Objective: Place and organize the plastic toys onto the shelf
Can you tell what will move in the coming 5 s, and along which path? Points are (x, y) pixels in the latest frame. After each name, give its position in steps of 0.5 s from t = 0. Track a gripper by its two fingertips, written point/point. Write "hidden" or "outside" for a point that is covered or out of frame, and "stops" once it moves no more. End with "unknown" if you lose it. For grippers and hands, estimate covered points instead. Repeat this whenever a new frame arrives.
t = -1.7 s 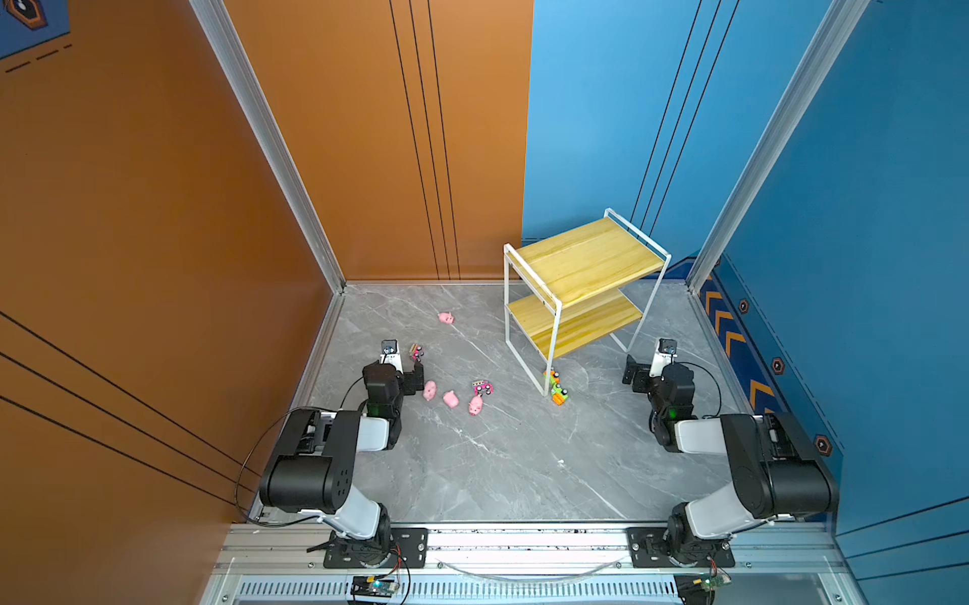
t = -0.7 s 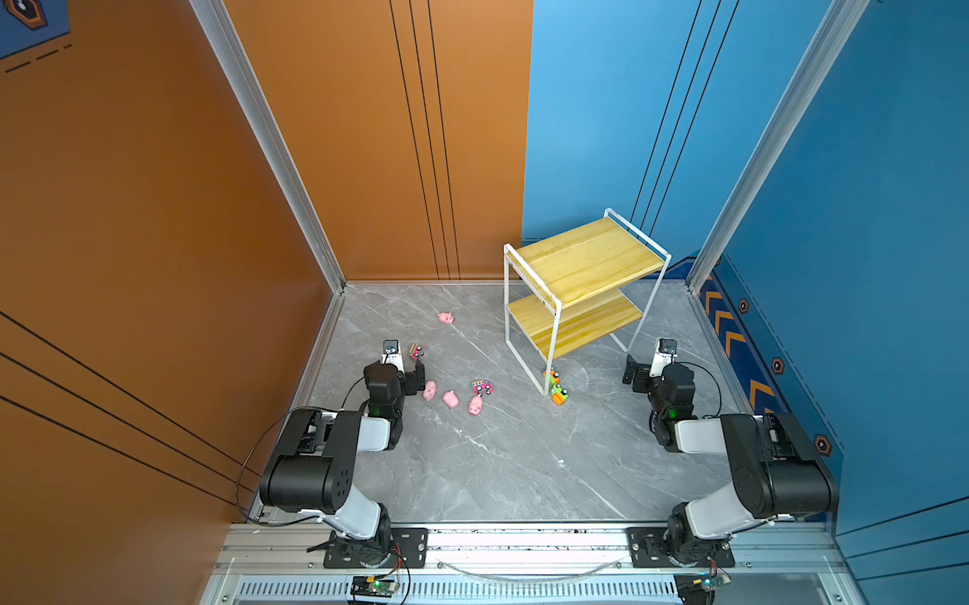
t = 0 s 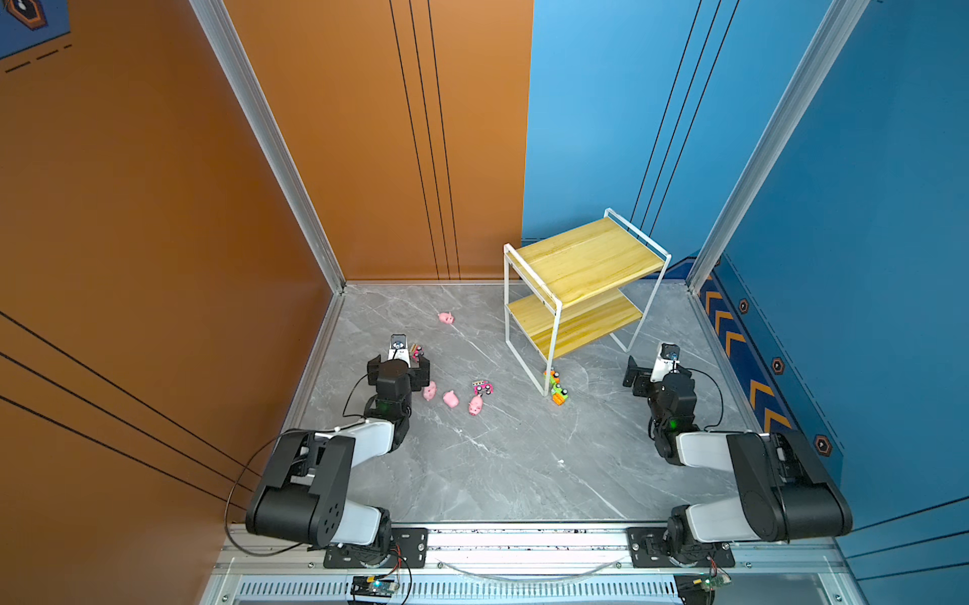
wooden shelf with white frame: (583, 295) (583, 295) (583, 295) (580, 289) (578, 284) (578, 284) (578, 284) (569, 282) (555, 280) stops
robot's left gripper: (382, 356)/(419, 356) (434, 319)/(468, 321) (496, 306)/(511, 305) (502, 287)/(506, 286) (484, 257)/(488, 256) (480, 273)/(485, 271) (502, 281)/(507, 280) (500, 273)/(505, 272) (484, 266)/(490, 264) (448, 269)/(459, 266) (435, 290)/(447, 287)
robot's right gripper: (631, 358)/(670, 362) (652, 340)/(691, 353) (648, 346)/(685, 361) (642, 350)/(679, 364) (637, 341)/(673, 354) (676, 322)/(701, 347) (657, 309)/(679, 332) (636, 312)/(660, 332) (615, 314)/(639, 333) (582, 322)/(609, 333) (575, 332)/(607, 330)

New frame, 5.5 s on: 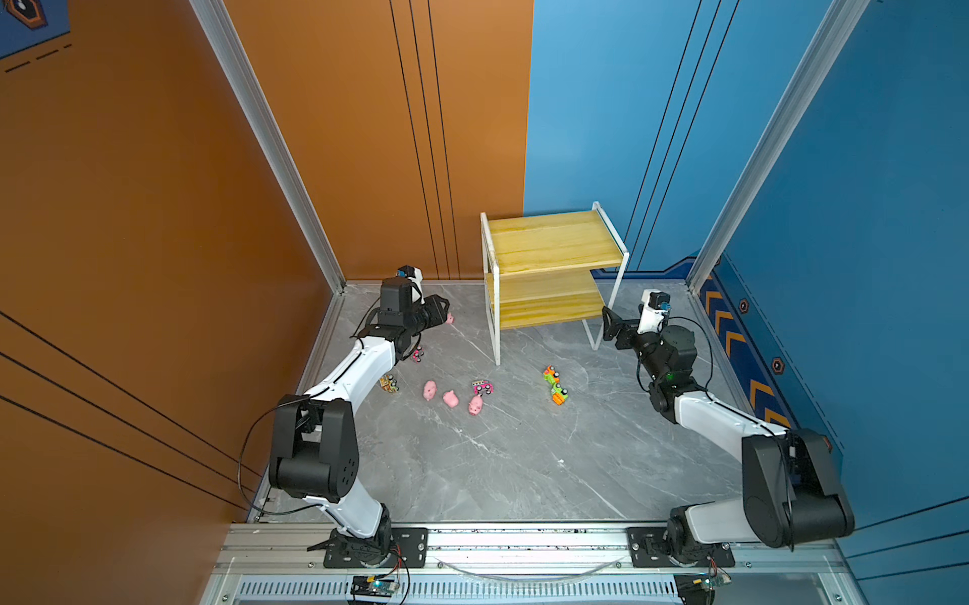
wooden shelf with white frame: (551, 278) (547, 279) (532, 281) stops
pink toy pig: (475, 405) (475, 405) (475, 405) (475, 405) hidden hidden hidden hidden hidden hidden (508, 407)
robot's left gripper: (437, 306)/(449, 302) (439, 316)/(450, 311) (430, 325)/(442, 320) (423, 367)/(437, 363) (466, 400)/(483, 404) (468, 402)/(485, 407) (478, 400)/(485, 402) (503, 402)/(510, 405) (501, 403)/(518, 410) stops
robot's right gripper: (604, 309)/(637, 306) (577, 298)/(607, 292) (562, 310)/(592, 303) (557, 345)/(591, 337) (560, 384)/(593, 377) (571, 384)/(605, 378) (575, 386)/(608, 380) (579, 388)/(613, 383) (583, 391)/(617, 388) stops

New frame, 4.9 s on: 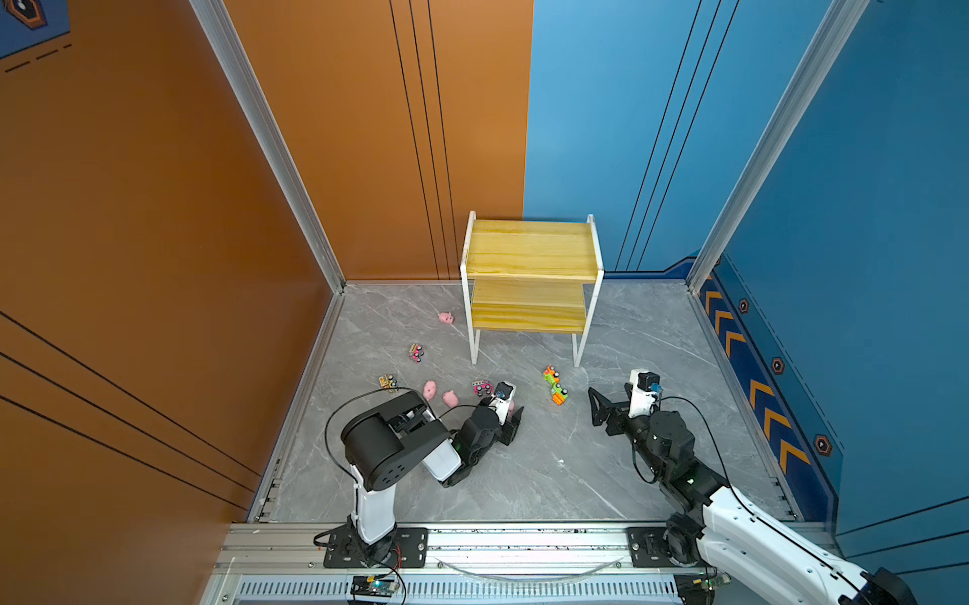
pink toy pig: (509, 407) (507, 405) (506, 404) (506, 402) (509, 390) (510, 361) (507, 334) hidden hidden hidden hidden
robot's left gripper: (504, 399)/(523, 409) (498, 401)/(515, 410) (498, 399)/(513, 407) (500, 403)/(511, 409) (504, 403)/(510, 406) (511, 363)/(517, 365) (501, 328)/(507, 330) (494, 317)/(500, 319) (493, 312)/(500, 314) (486, 309)/(494, 311) (483, 307)/(500, 311)

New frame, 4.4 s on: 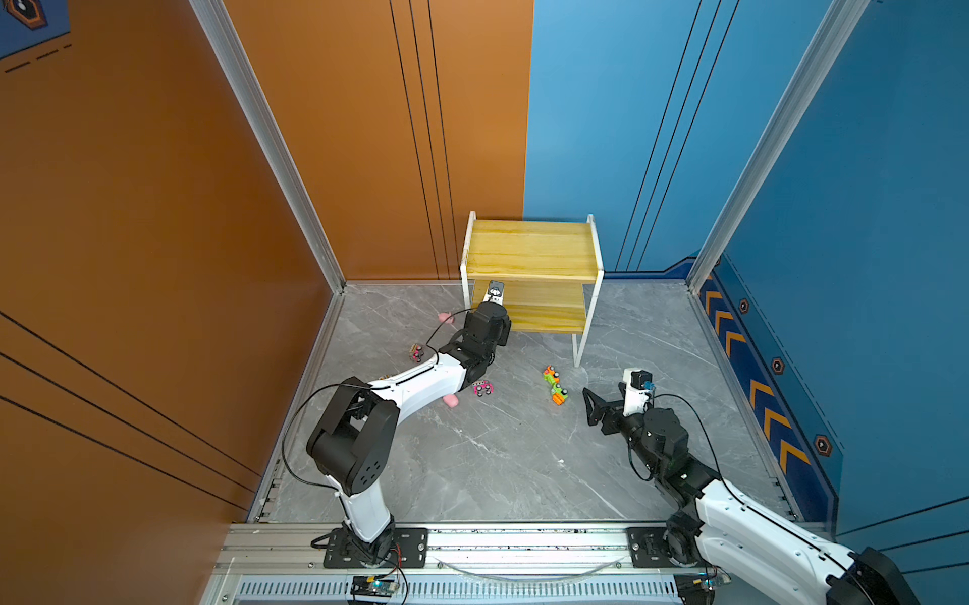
robot's left gripper: (487, 309)/(495, 311) (485, 307)/(498, 310) (485, 306)/(507, 312) (484, 309)/(509, 317) (451, 334)/(478, 338) (410, 379)/(432, 375) (412, 384)/(432, 376) (409, 368)/(430, 361) stops
robot's right gripper: (584, 390)/(618, 385) (584, 390)/(618, 385) (584, 390)/(618, 385) (584, 390)/(618, 385) (581, 394)/(614, 388) (529, 421)/(557, 399) (454, 416)/(477, 390) (443, 411)/(465, 388) (448, 403)/(459, 391) (478, 414)/(488, 400) (448, 412)/(464, 389)

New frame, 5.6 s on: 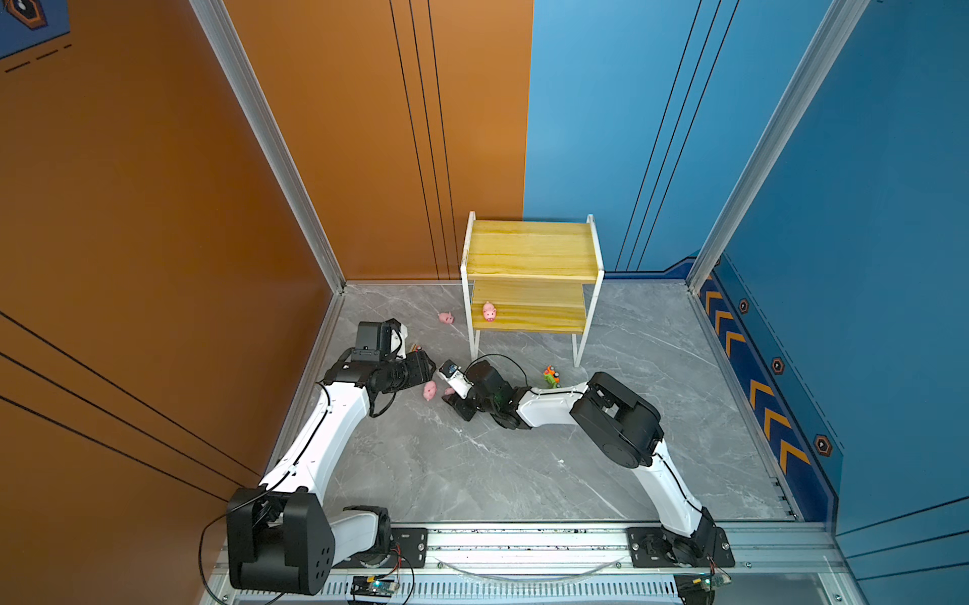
pink toy pig: (450, 392) (472, 401) (495, 415) (496, 423) (497, 425) (498, 425) (497, 418) (491, 407) stops
robot's right gripper: (443, 398)/(452, 387) (467, 406)/(472, 399) (491, 425)/(496, 417) (490, 433)/(502, 413) (496, 442)/(509, 420) (498, 438)/(511, 417) (504, 428)/(518, 409) (501, 409)/(516, 392) (493, 400)/(510, 384) (489, 401)/(505, 384) (498, 401)/(515, 385)

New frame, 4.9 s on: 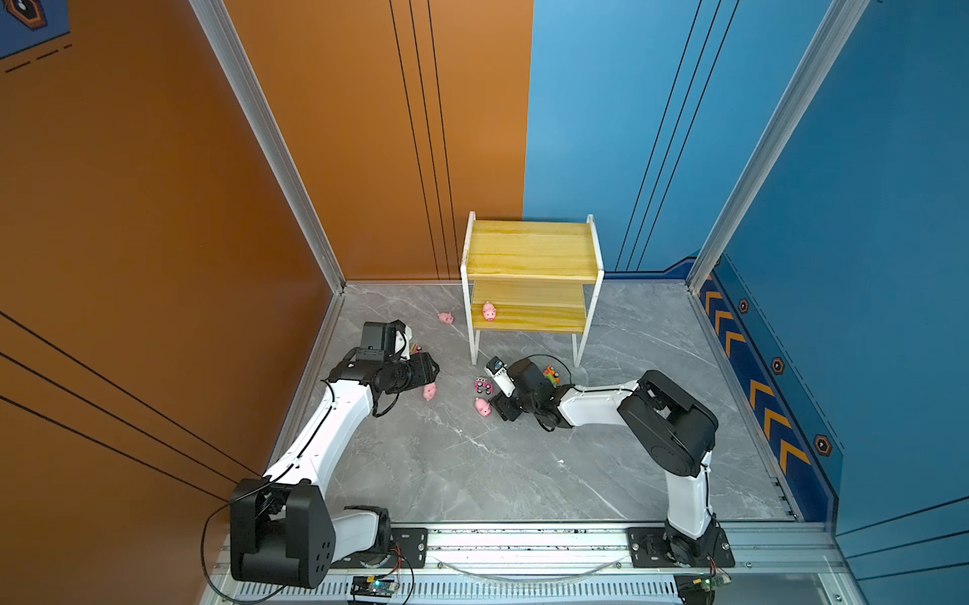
pink toy pig: (483, 407) (483, 407) (483, 407) (483, 406) (482, 404) (480, 398) (481, 383) (492, 338) (500, 321) hidden hidden
robot's right gripper: (491, 401)/(507, 385) (498, 400)/(517, 386) (482, 418)/(502, 403) (472, 412)/(491, 398) (472, 408)/(485, 398) (473, 408)/(482, 402) (473, 393)/(479, 388) (487, 338)/(495, 335) (495, 323)/(504, 320) (501, 312)/(510, 310) (504, 306)/(514, 305)

